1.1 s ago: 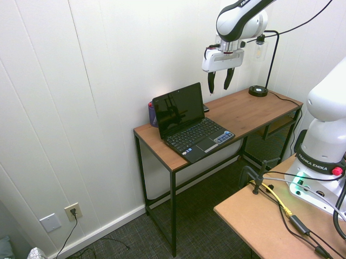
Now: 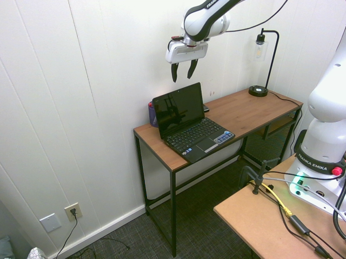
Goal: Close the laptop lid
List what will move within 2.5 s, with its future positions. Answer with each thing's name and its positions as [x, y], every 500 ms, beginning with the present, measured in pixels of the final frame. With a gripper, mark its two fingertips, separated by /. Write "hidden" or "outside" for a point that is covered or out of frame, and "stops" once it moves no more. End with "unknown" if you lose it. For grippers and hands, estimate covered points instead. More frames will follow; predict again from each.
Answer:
robot gripper: [175, 82]/[189, 79] [168, 92]/[180, 89] [166, 97]/[174, 95] [172, 97]/[175, 96] [181, 98]/[183, 97] [189, 99]/[191, 99]

